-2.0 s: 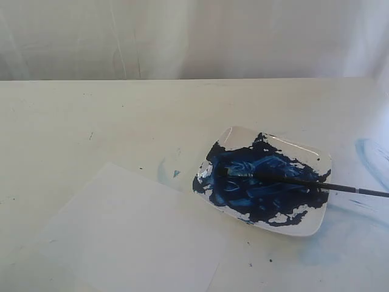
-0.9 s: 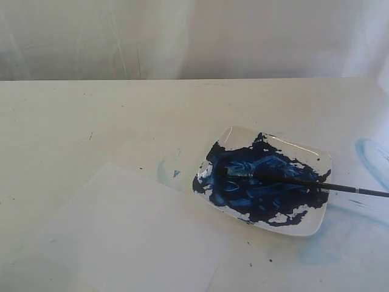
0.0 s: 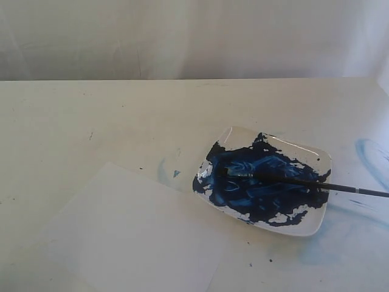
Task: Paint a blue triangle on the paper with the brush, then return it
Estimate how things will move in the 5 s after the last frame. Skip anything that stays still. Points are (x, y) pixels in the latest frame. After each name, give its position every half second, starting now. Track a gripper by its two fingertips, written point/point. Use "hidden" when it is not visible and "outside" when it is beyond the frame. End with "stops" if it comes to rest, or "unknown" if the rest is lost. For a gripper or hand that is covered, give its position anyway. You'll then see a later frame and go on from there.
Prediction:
robot's right gripper: outside outside (385, 200)/(385, 200) (375, 191)/(375, 191) (363, 183)/(369, 207) (364, 185)/(367, 209) (356, 185)/(359, 208) (353, 185)/(356, 208) (349, 173)/(352, 196) stops

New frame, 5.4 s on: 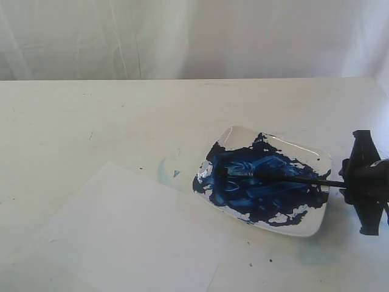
black paintbrush: (306, 181) (302, 145) (301, 93) (301, 83) (301, 107) (287, 109) (290, 118) (296, 120) (301, 112) (311, 113) (306, 110)
robot's right gripper: (346, 177)/(347, 195) (350, 169)/(350, 176) (356, 19)/(362, 23) (309, 52)/(315, 51) (303, 74)/(310, 73) (287, 70)/(293, 69) (292, 82)/(298, 81) (298, 84)/(304, 83) (303, 77)/(309, 76) (306, 78)/(312, 76) (303, 75)/(309, 74)

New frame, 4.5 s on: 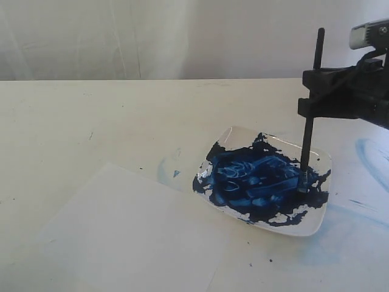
black paintbrush: (311, 113) (306, 110) (302, 94) (301, 73) (299, 69) (297, 71) (298, 73) (301, 74) (304, 75) stops
robot's left gripper: outside outside outside outside outside outside outside outside outside outside (44, 178)/(46, 178)
robot's right gripper: (306, 78)/(312, 76) (303, 75)/(309, 74) (303, 46)/(309, 45) (323, 2)/(330, 2) outside outside (309, 9)/(316, 6) (311, 16)/(318, 13) stops

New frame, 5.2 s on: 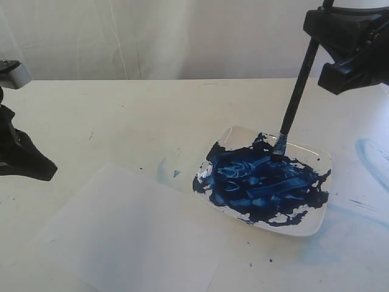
black paintbrush: (305, 75) (299, 78) (297, 79) (267, 75) (256, 82) (245, 89) (235, 96) (226, 91) (143, 102) (106, 132) (109, 139)
robot's left gripper: (48, 172)/(50, 172) (55, 206)/(57, 207) (51, 232)/(53, 232) (47, 242)/(48, 243) stops
robot's right gripper: (311, 15)/(318, 12) (310, 13)/(317, 11) (305, 19)/(312, 17) (278, 16)/(283, 13) (238, 40)/(243, 36) (234, 46)/(239, 41) (233, 51)/(238, 46) (225, 48)/(230, 44) (135, 67)/(139, 63) (95, 97)/(100, 93) (97, 106)/(102, 101)

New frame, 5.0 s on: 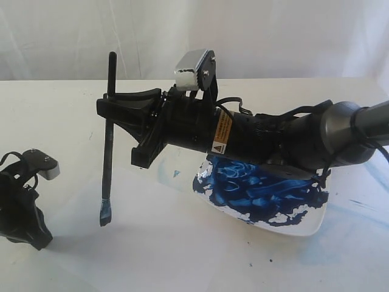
black paintbrush: (109, 139) (113, 142) (117, 139) (124, 132) (132, 119) (125, 103) (111, 96) (107, 106) (106, 122) (107, 134) (108, 137)
robot's right gripper: (97, 106)/(102, 101) (100, 109)/(105, 105) (104, 108)/(109, 103) (109, 105)/(114, 99) (119, 91)/(125, 87) (108, 66)/(114, 61) (95, 61)/(103, 56) (93, 57)/(102, 54) (93, 87)/(102, 85) (93, 94)/(102, 92) (93, 99)/(102, 97)

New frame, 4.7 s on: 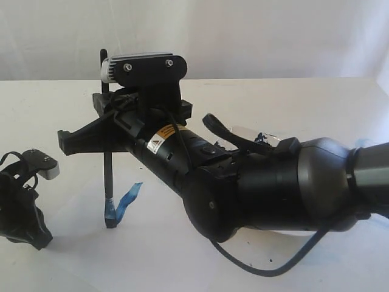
black paintbrush: (108, 139) (108, 136) (115, 136) (123, 137) (136, 134) (148, 130) (150, 118) (150, 103) (150, 95) (151, 98) (152, 100)
robot's right gripper: (94, 101)/(103, 99) (93, 99)/(102, 97) (94, 104)/(102, 101) (106, 105)/(114, 102) (119, 99)/(127, 96) (133, 98)/(141, 95) (135, 73)/(144, 70) (133, 67)/(141, 64) (151, 38)/(161, 39) (158, 63)/(166, 64) (151, 65)/(160, 66)

